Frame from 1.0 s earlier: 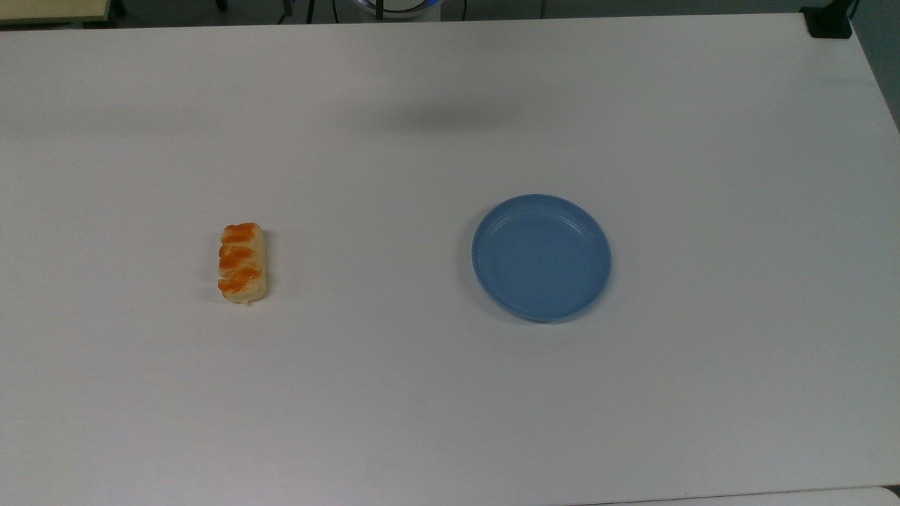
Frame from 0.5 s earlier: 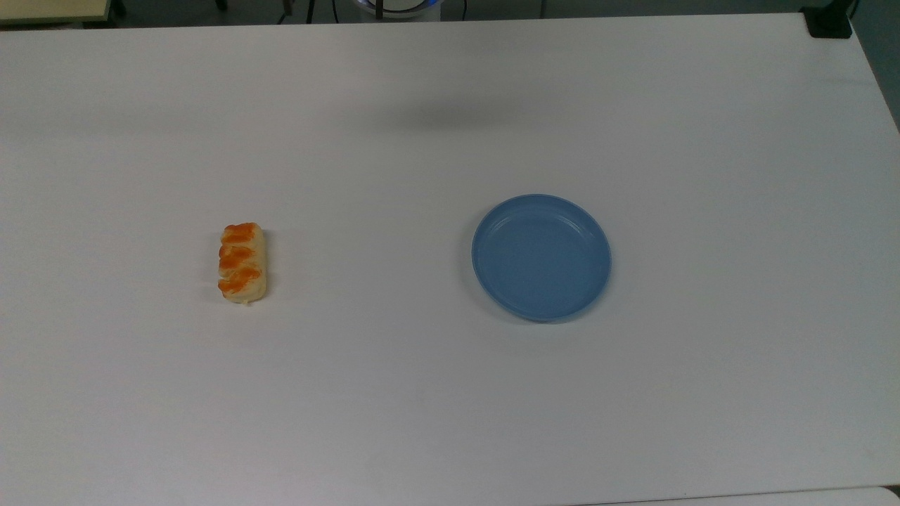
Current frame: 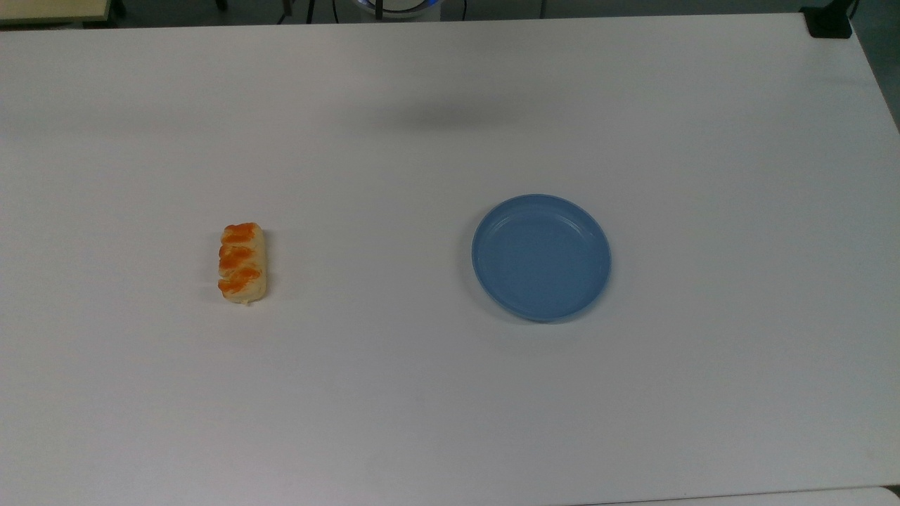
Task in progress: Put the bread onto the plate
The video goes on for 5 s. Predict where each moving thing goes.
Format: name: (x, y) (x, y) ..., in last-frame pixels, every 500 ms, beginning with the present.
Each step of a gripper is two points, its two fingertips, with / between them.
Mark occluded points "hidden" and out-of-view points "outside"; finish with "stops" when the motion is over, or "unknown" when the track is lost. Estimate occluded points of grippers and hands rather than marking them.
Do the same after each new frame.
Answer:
golden bread: (242, 263) (242, 263) (242, 263) (242, 263) (242, 264) (260, 266) (405, 246) (516, 229) (535, 246) (539, 254) (539, 254)
gripper: (292, 10)/(374, 14) (247, 23)/(328, 29) (189, 158)/(262, 163) (193, 240)/(258, 244) (212, 259)/(270, 261) (236, 267)/(262, 268) (388, 244)/(415, 243) (521, 221)/(547, 223) (530, 251)/(561, 254) (511, 253)/(572, 260) (490, 206)/(560, 214)

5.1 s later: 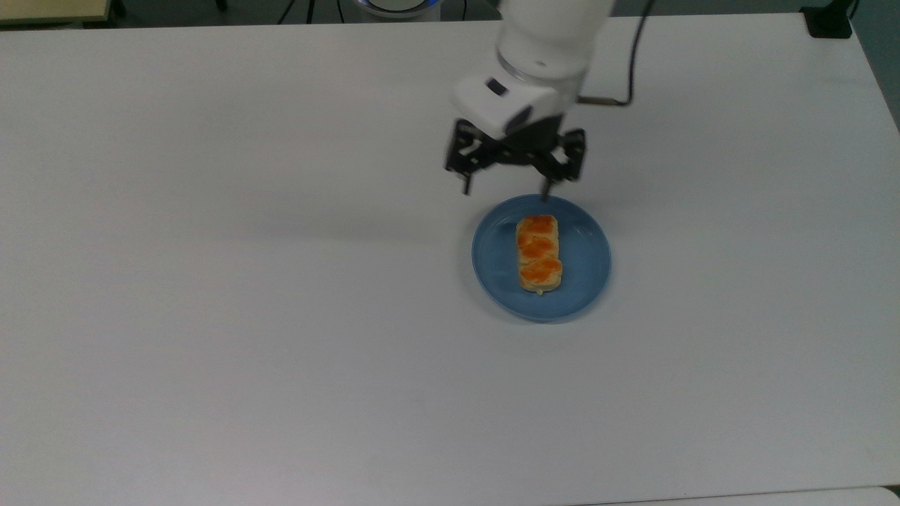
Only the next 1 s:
gripper: (468, 190)/(539, 196) (349, 90)/(426, 90) (305, 36)/(387, 41)

